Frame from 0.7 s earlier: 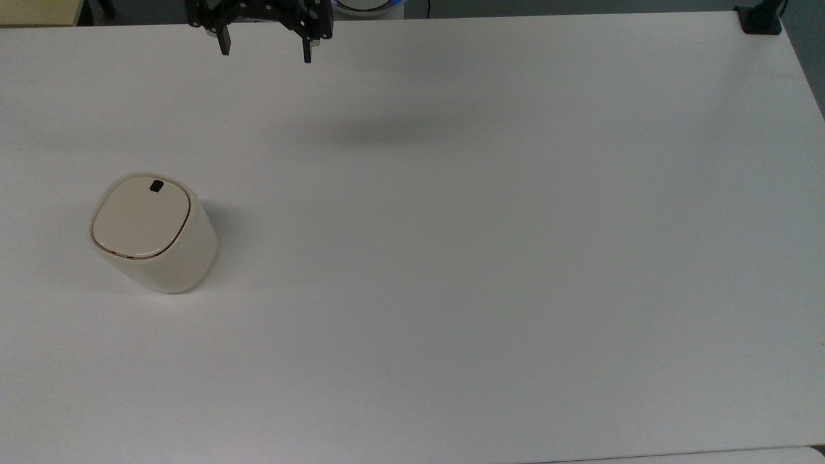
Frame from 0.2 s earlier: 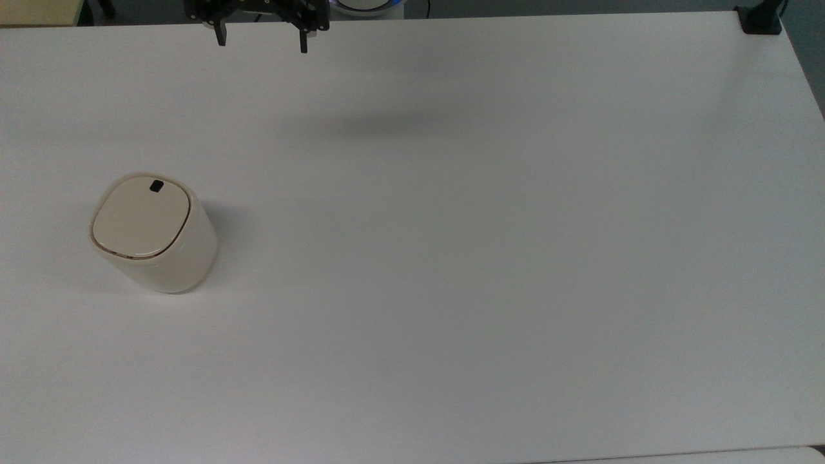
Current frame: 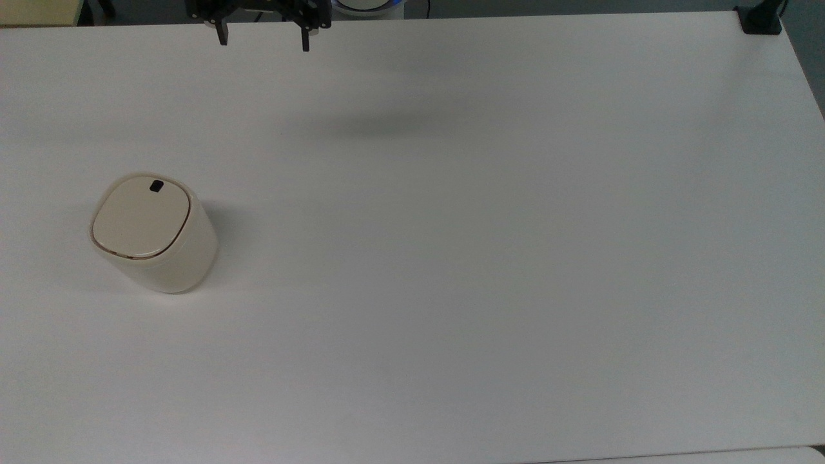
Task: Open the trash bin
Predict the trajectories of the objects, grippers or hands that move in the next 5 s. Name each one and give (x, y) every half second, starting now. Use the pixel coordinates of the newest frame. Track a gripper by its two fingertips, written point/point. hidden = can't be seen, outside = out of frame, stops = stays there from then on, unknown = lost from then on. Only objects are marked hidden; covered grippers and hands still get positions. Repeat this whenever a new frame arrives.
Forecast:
gripper: (228, 41)/(302, 46) (247, 51)/(294, 52) (267, 60)/(268, 60) (204, 96)/(205, 96) (181, 160)/(182, 160) (159, 197)/(159, 197) (152, 211)/(153, 211) (171, 202)/(172, 202) (242, 144)/(243, 144) (306, 79)/(309, 79) (299, 77)/(320, 78)

